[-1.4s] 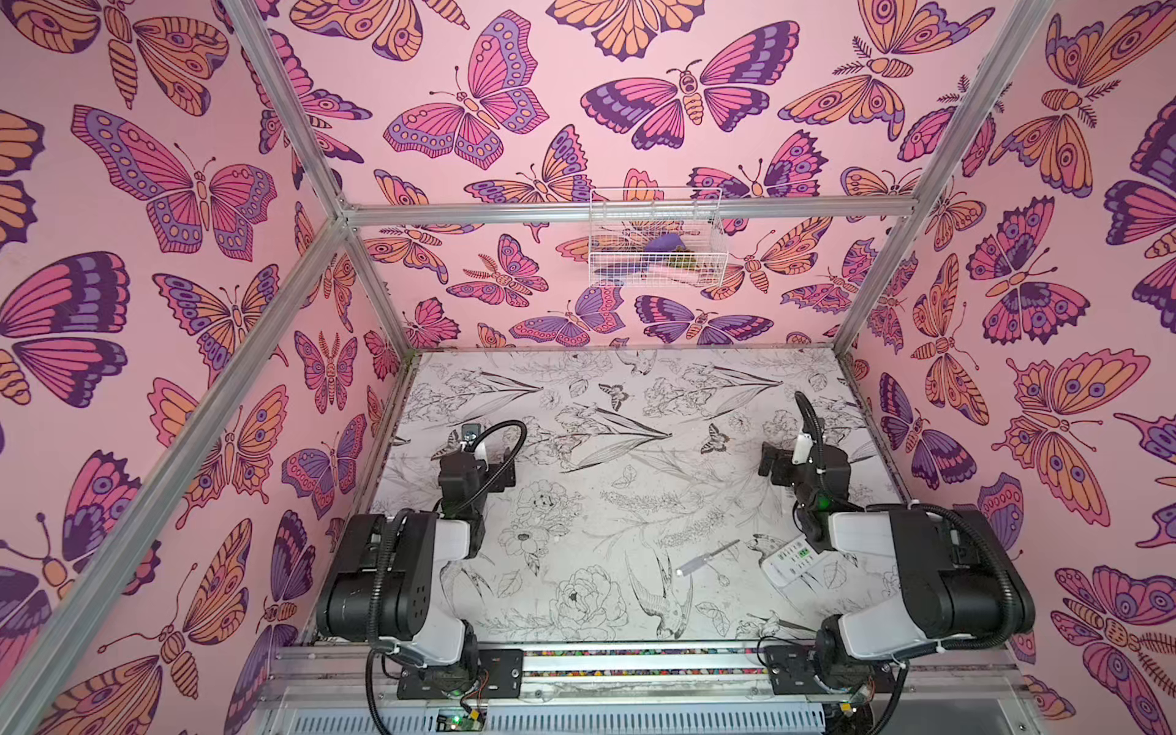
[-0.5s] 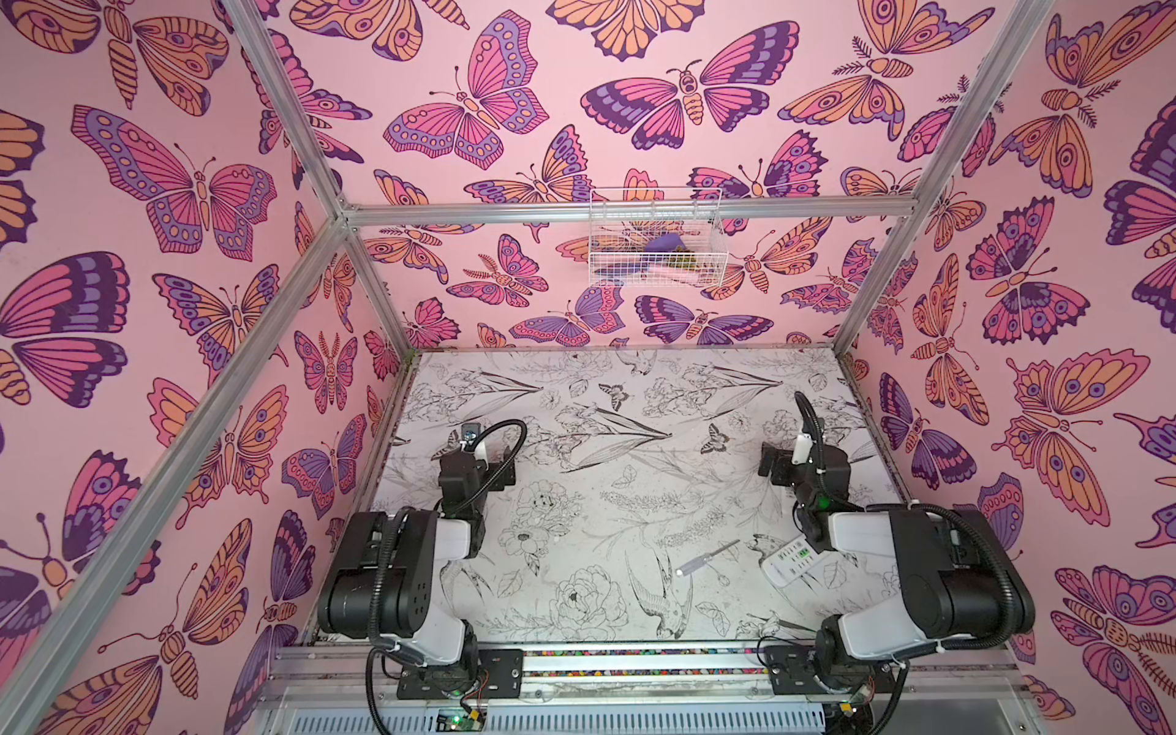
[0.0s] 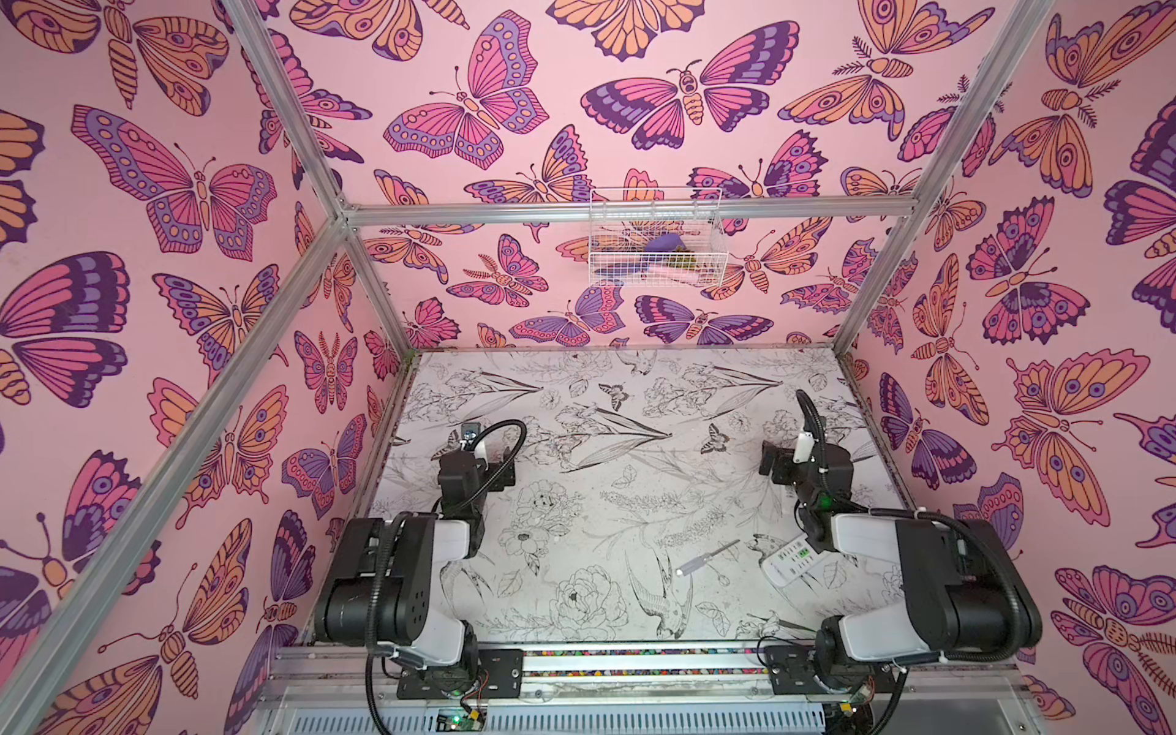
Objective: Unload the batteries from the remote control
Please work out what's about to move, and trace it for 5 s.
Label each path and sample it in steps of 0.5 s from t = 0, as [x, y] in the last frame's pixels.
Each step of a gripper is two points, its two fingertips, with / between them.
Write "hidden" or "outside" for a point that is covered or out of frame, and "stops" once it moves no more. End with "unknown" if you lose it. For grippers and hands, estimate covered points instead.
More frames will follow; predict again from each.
white remote control with yellow batteries: hidden hidden hidden hidden hidden hidden [796, 489] [796, 489] [792, 462] [779, 442] [765, 428]
robot's left gripper: [462, 450]/[507, 449] [462, 413]/[511, 417] [489, 443]/[533, 443] [503, 454]/[546, 456] [505, 454]/[548, 457] [510, 457]/[552, 461] [510, 456]/[551, 460] [506, 455]/[548, 459] [504, 451]/[546, 457] [523, 445]/[562, 462] [545, 419]/[576, 457]
robot's right gripper: [764, 443]/[809, 446] [782, 410]/[829, 421] [777, 468]/[823, 487] [778, 490]/[822, 504] [778, 489]/[817, 500] [779, 494]/[812, 502] [779, 494]/[805, 500] [777, 491]/[802, 497] [777, 476]/[803, 482] [763, 459]/[788, 462] [752, 446]/[776, 447]

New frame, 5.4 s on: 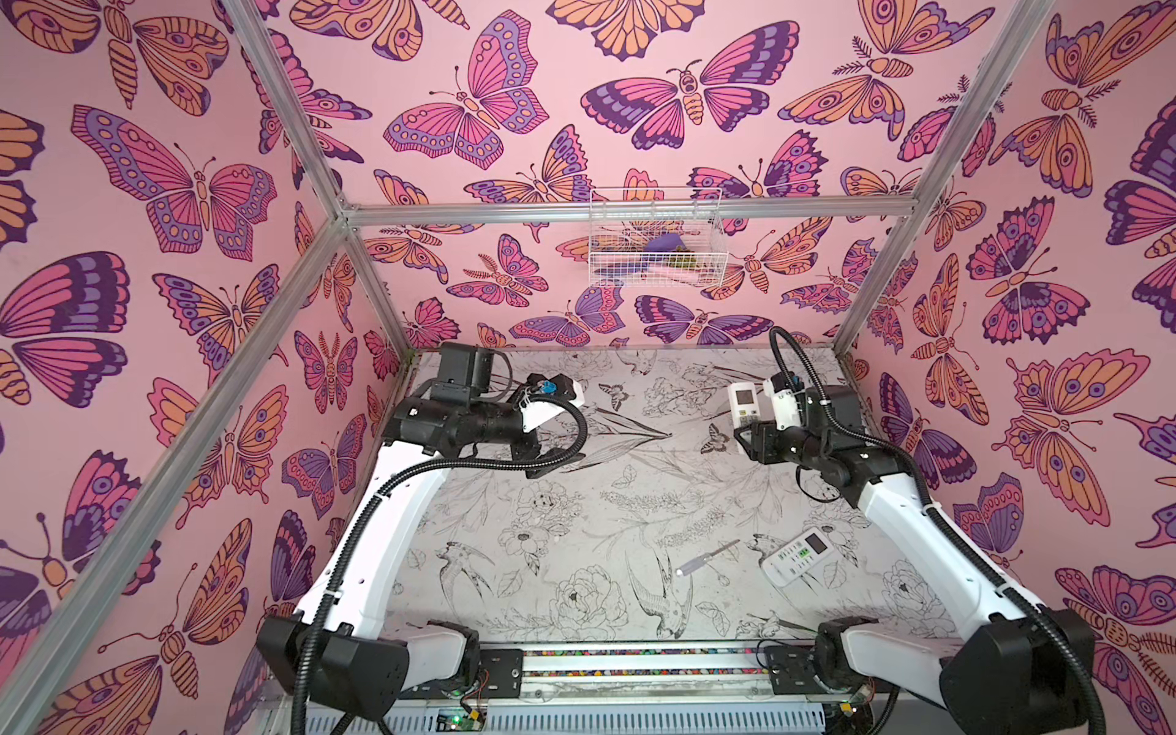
white remote control with yellow batteries: [746, 413] [711, 419] [667, 435] [628, 465] [614, 486] [608, 488] [607, 486] [603, 483] [577, 456] [571, 467] [574, 474]
robot's left gripper: [571, 402]/[583, 456] [590, 405]/[581, 467] [597, 430]/[574, 482] [597, 441]/[579, 481] [597, 460]/[586, 486] [594, 473]/[588, 487] [593, 475]/[587, 487] [583, 477]/[580, 485] [556, 456]/[559, 463] [553, 467]/[558, 468] [558, 478]/[562, 477]
robot's right gripper: [736, 433]/[758, 431] [717, 434]/[737, 426] [667, 457]/[678, 438] [634, 492]/[636, 468] [623, 507]/[623, 481] [622, 508]/[622, 484] [623, 510]/[624, 482] [652, 508]/[663, 467] [663, 458]/[700, 430] [656, 443]/[688, 439] [652, 459]/[679, 460]

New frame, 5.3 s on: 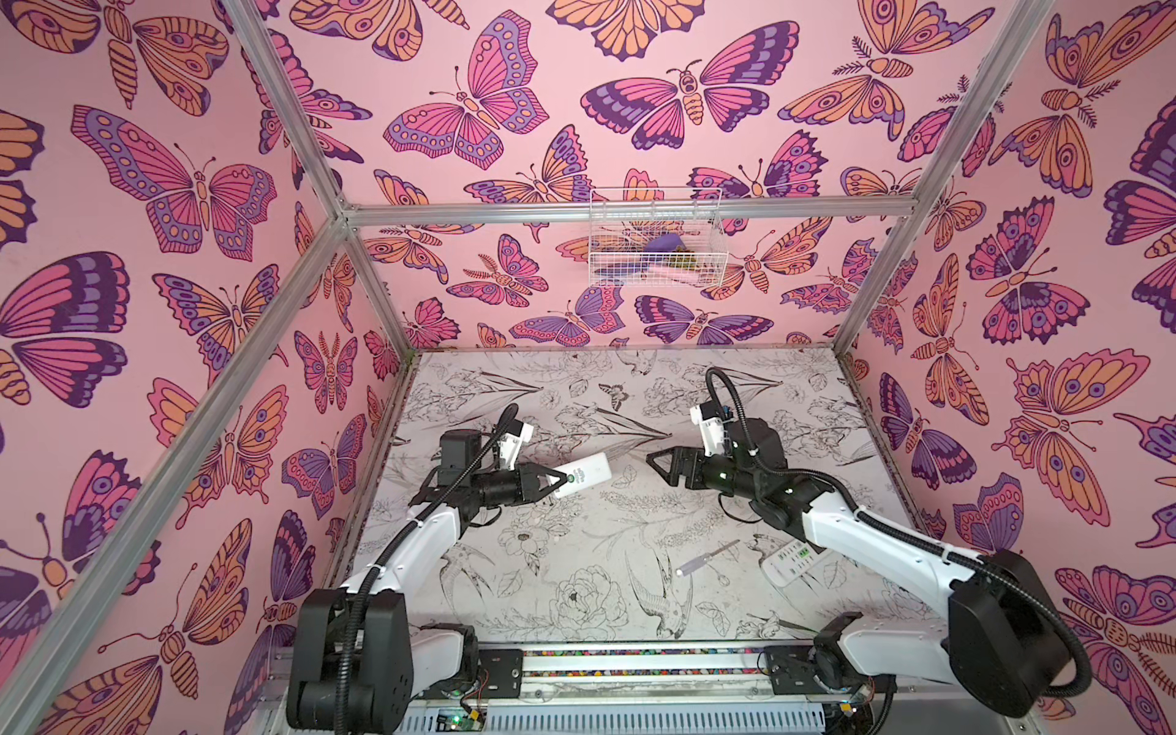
robot's right gripper: [648, 458]/[674, 459] [623, 445]/[639, 449] [623, 445]/[636, 450] [618, 446]/[627, 451] [612, 459]/[619, 461] stops

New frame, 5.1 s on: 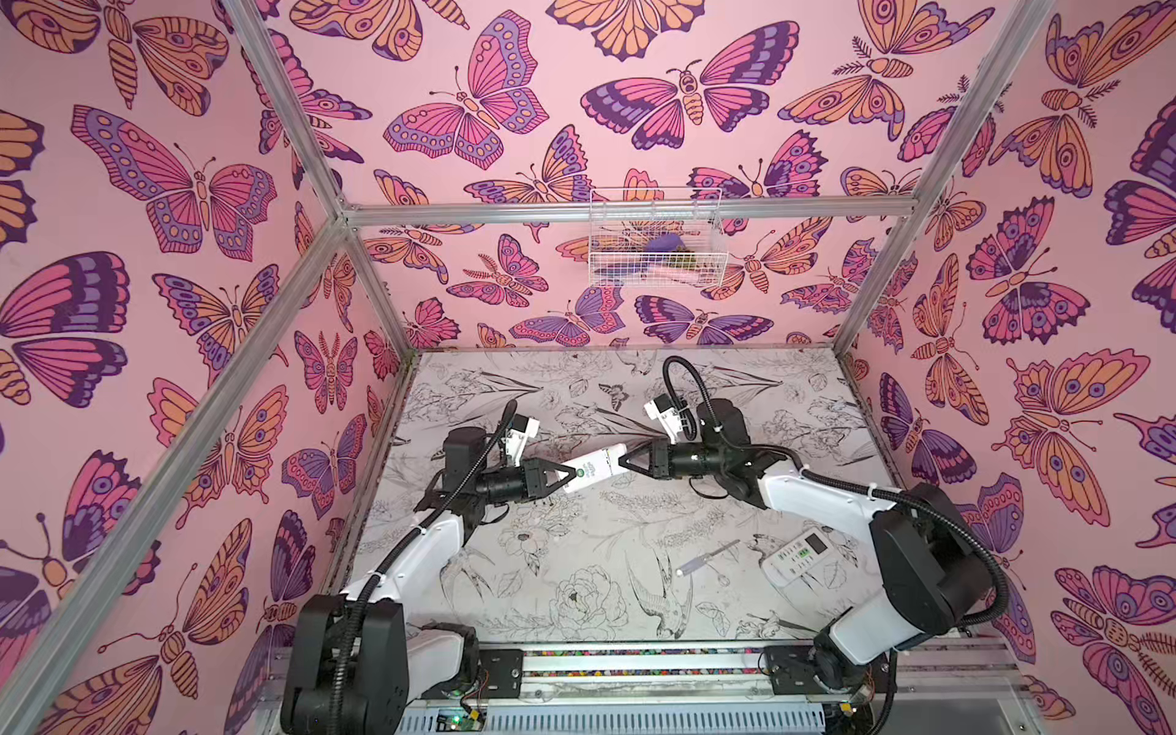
white remote control with yellow batteries: [590, 467] [587, 469] [586, 469] [585, 469] [582, 468] [580, 466] [579, 465] [584, 470] [590, 476] [596, 482] [601, 489]
small white battery cover: [619, 456] [636, 453] [663, 445] [698, 450] hidden hidden hidden hidden hidden [744, 470] [744, 470]
robot's left gripper: [571, 474]/[574, 473] [571, 474]/[574, 473] [569, 473]/[572, 472] [567, 474]/[570, 472] [567, 473]/[570, 472] [564, 471]/[567, 469] [562, 470]/[565, 468] [562, 470]/[565, 468] [567, 471]/[571, 469] [584, 486]/[587, 484] [589, 495]/[592, 493]
robot's right gripper: [619, 462]/[621, 463] [624, 459]/[625, 460] [660, 452]/[662, 452] [694, 458]/[697, 458] [731, 460]/[734, 460] [738, 471]/[743, 471] [735, 476]/[746, 475] [749, 470]/[765, 470] [774, 478]/[805, 479] [786, 494]/[839, 498] [784, 496]/[837, 500]

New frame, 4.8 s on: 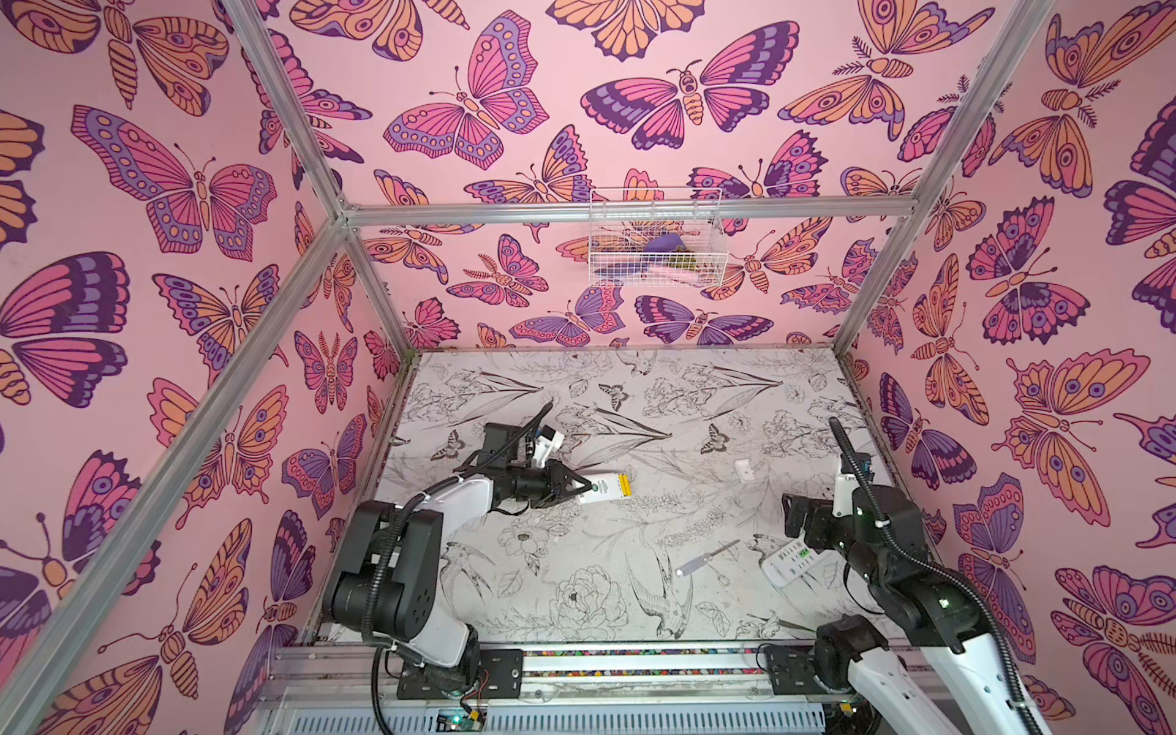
robot's left gripper: [587, 489]/[590, 486] [591, 493]/[594, 490] [584, 493]/[595, 486] [578, 493]/[599, 484] [567, 501]/[606, 503] [557, 495]/[598, 508] [556, 491]/[595, 508] [554, 490]/[593, 507] [553, 483]/[593, 499] [542, 472]/[582, 486] [519, 461]/[559, 468]
robot's right gripper: [784, 497]/[838, 501] [781, 496]/[833, 500] [779, 497]/[832, 501] [779, 498]/[832, 501] [779, 498]/[832, 501] [779, 498]/[832, 501] [779, 498]/[832, 501] [778, 498]/[831, 501] [776, 499]/[825, 501] [750, 508]/[788, 513] [713, 544]/[744, 547]

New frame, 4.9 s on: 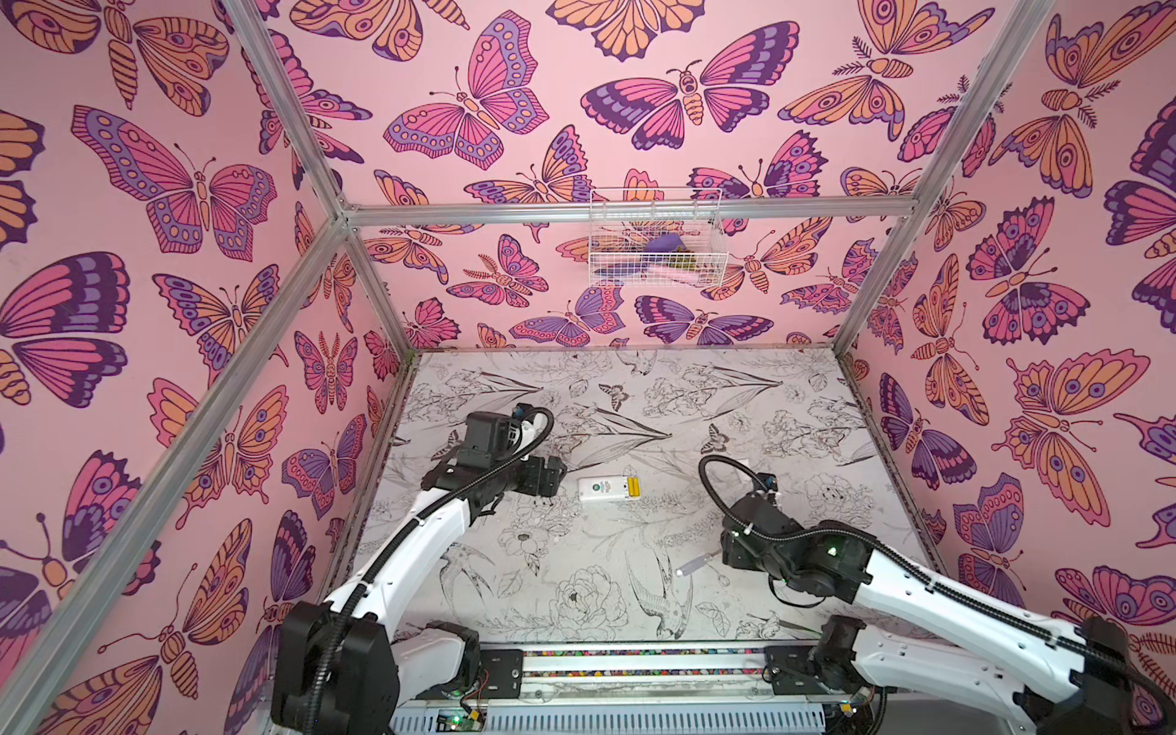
robot's left gripper: [525, 461]/[565, 470] [510, 463]/[549, 465] [508, 466]/[546, 467] [509, 464]/[547, 465] [509, 464]/[547, 465] [508, 464]/[545, 464] [514, 464]/[550, 466] [525, 460]/[557, 467] [553, 462]/[573, 470] [572, 475]/[584, 482] [591, 488]/[601, 494]
robot's right gripper: [723, 538]/[756, 542] [696, 555]/[719, 558] [695, 564]/[714, 567] [689, 561]/[711, 565] [686, 561]/[703, 563] [689, 573]/[706, 574] [682, 566]/[693, 564] [671, 544]/[677, 539] [672, 512]/[676, 504] [651, 506]/[654, 497] [637, 506]/[639, 497]

